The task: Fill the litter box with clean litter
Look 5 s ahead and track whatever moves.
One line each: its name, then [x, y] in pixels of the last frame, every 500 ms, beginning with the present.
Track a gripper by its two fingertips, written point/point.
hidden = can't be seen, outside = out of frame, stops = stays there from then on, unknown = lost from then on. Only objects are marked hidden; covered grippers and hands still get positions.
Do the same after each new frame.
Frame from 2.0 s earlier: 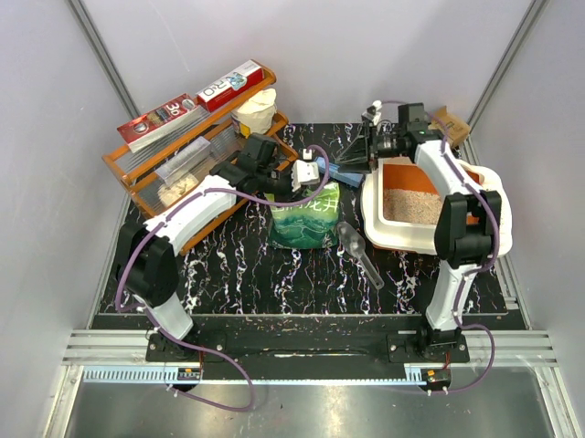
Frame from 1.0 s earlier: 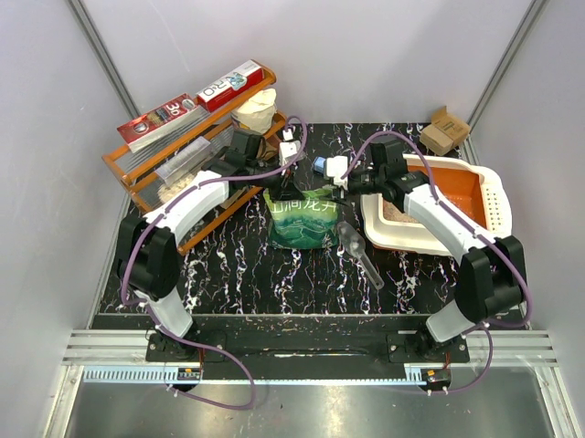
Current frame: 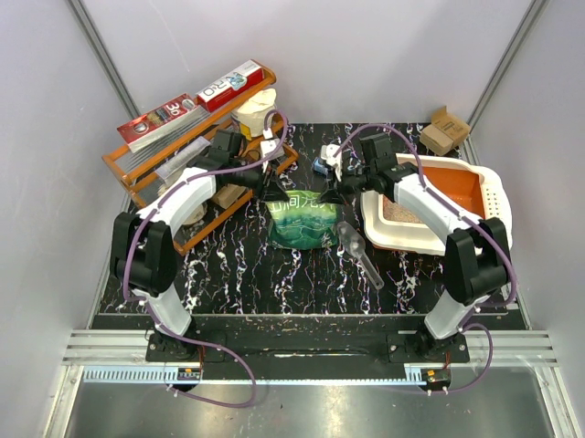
green litter bag: [302, 220] [297, 221] [297, 221] [297, 221] [297, 221] [297, 222] [295, 222] [295, 222] [288, 222] [284, 222] [277, 223]
robot's left gripper: [290, 197]/[290, 199] [281, 202]/[281, 202] [268, 197]/[270, 202] [269, 205]/[269, 205] [269, 205]/[269, 205] [267, 206]/[267, 206] [274, 195]/[276, 203] [293, 199]/[293, 199] [281, 199]/[281, 199] [269, 207]/[269, 207] [252, 208]/[252, 208]
robot's right gripper: [317, 200]/[317, 200] [311, 200]/[311, 200] [311, 196]/[311, 196] [312, 188]/[314, 178] [294, 204]/[294, 193] [299, 203]/[299, 203] [298, 202]/[298, 202] [298, 202]/[298, 202] [301, 203]/[301, 201] [303, 204]/[303, 204] [287, 204]/[287, 204]

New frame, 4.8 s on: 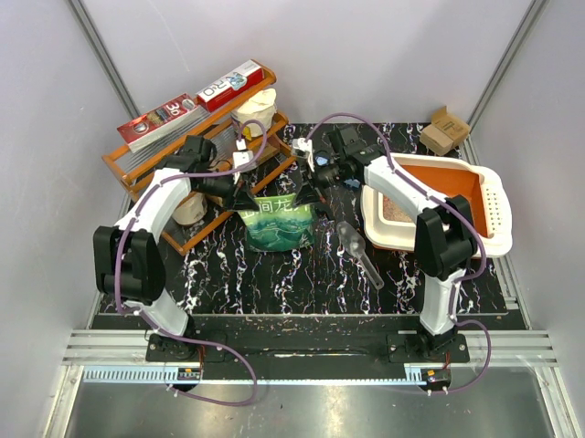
green litter bag: [278, 223] [274, 222] [271, 222] [269, 222] stops
black bag clip: [325, 207] [325, 207] [325, 207] [325, 207] [325, 207] [327, 203] [327, 188] [322, 166] [311, 179] [309, 183] [308, 183]
robot's left gripper: [259, 208]/[259, 208] [246, 207]/[247, 209] [244, 205]/[246, 209] [243, 200]/[245, 206] [242, 201]/[245, 207] [242, 200]/[246, 207] [241, 195]/[246, 204] [259, 172]/[264, 191] [281, 157]/[287, 184] [296, 162]/[299, 180] [301, 177]/[301, 183]
robot's right gripper: [294, 204]/[294, 204] [294, 195]/[296, 188] [320, 195]/[330, 186] [319, 213]/[330, 204] [319, 208]/[324, 204] [326, 204]/[326, 204] [339, 188]/[339, 188] [334, 157]/[334, 157] [319, 176]/[319, 176] [317, 180]/[317, 180] [315, 180]/[315, 180]

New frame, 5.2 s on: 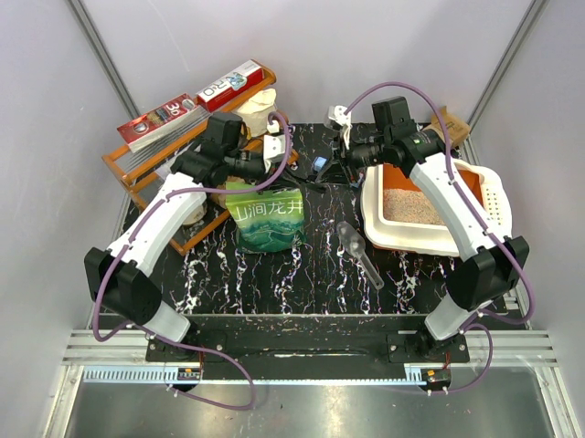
black bag clip: [307, 183] [306, 183] [305, 179] [306, 180] [311, 181] [322, 184] [329, 189] [329, 189] [329, 190] [324, 195] [316, 197]
robot's left gripper: [301, 182]/[301, 184] [301, 184]/[301, 185] [304, 179]/[304, 180] [303, 172]/[305, 186] [284, 170]/[287, 186] [288, 193]/[288, 206] [292, 199]/[290, 209] [294, 194]/[293, 205] [294, 199]/[293, 204] stops
robot's right gripper: [316, 181]/[316, 178] [322, 186]/[325, 161] [311, 192]/[312, 171] [309, 181]/[310, 179] [313, 184]/[313, 181] [323, 184]/[324, 181] [331, 191]/[332, 188] [331, 190]/[332, 188] [330, 191]/[331, 189] [327, 194]/[327, 191] [317, 200]/[317, 198]

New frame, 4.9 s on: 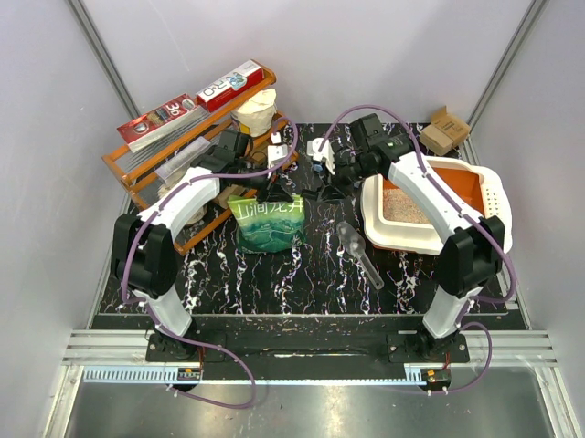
black bag clip: [317, 195] [312, 200] [312, 193] [313, 194] [313, 196] [311, 197] [303, 199] [295, 199] [291, 203] [288, 205] [286, 205]
robot's left gripper: [295, 200]/[295, 200] [295, 200]/[295, 200] [295, 200]/[295, 200] [295, 200]/[295, 200] [295, 200]/[295, 200] [276, 195]/[277, 200] [266, 207]/[266, 207] stops
robot's right gripper: [319, 198]/[319, 195] [314, 203]/[314, 200] [314, 195]/[314, 192] [315, 196]/[315, 194] [316, 199]/[316, 197] [316, 200]/[316, 197] [309, 201]/[309, 199] [298, 201]/[298, 199] [294, 203]/[293, 200] [292, 205]/[291, 203] [287, 206]/[287, 203]

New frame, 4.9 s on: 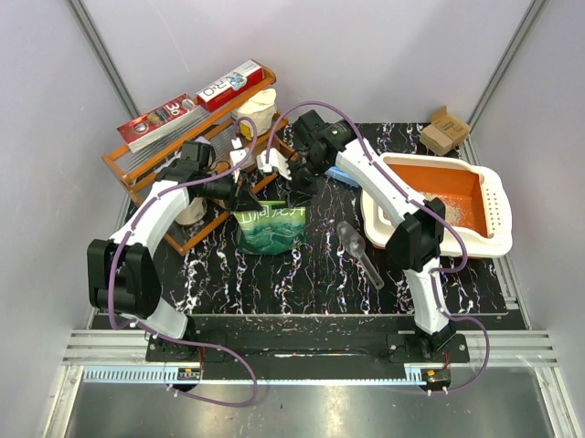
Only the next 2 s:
robot's left gripper: [264, 208]/[264, 208] [264, 207]/[264, 207] [256, 200]/[259, 207] [252, 185]/[258, 195] [236, 154]/[256, 172]
robot's right gripper: [289, 206]/[288, 203] [286, 206]/[285, 203] [283, 208]/[283, 206] [277, 210]/[279, 193] [289, 171]/[310, 150]

